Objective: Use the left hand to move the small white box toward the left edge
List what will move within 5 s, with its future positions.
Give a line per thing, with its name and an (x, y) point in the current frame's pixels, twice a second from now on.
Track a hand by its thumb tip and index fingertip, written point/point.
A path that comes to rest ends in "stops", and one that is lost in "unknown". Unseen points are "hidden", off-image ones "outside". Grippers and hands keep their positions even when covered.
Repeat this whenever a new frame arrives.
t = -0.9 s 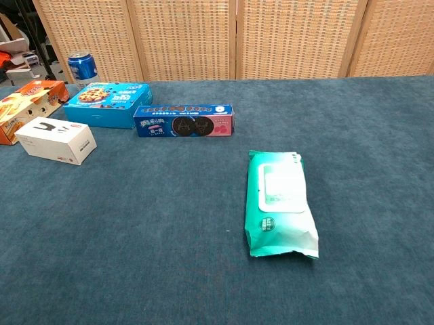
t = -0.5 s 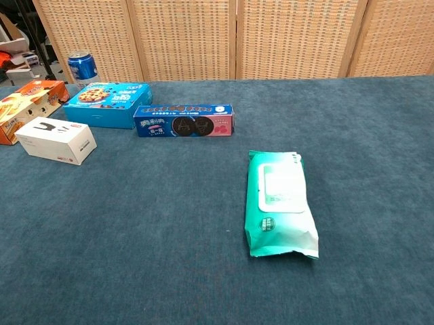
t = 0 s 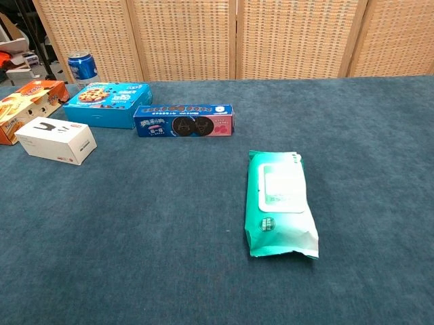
small white box: (56, 141) (56, 141) (56, 141) (54, 136) (37, 133) (3, 186) (19, 172) (20, 171) (20, 171) (6, 180) (2, 191)
left robot hand: outside (17, 145)/(54, 91) (48, 156)/(79, 110) (45, 144)/(72, 112) (24, 136)/(54, 112) (0, 188)/(24, 167) (8, 160)/(58, 117) (0, 171)/(32, 125) (7, 185)/(53, 133) (2, 186)/(24, 153) (0, 197)/(22, 169)

